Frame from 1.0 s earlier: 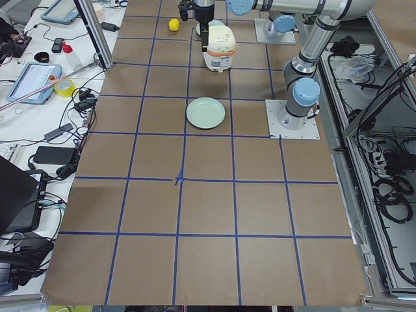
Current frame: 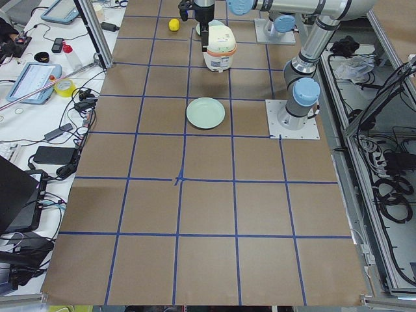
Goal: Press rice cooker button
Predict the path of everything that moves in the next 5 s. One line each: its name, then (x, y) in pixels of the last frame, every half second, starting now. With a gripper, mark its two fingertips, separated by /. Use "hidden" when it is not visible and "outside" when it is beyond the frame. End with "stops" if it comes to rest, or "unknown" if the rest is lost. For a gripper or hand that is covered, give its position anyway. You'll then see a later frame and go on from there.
right gripper: outside outside outside outside outside outside (215, 15)/(215, 14) (216, 21)/(216, 20) (216, 26)/(216, 25) stops

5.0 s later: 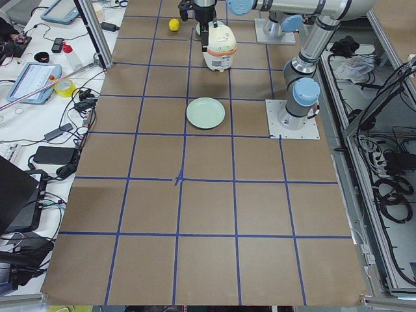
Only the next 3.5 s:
right gripper: (216, 28)/(216, 27) (215, 23)/(215, 22) (214, 16)/(214, 15) outside outside outside outside outside

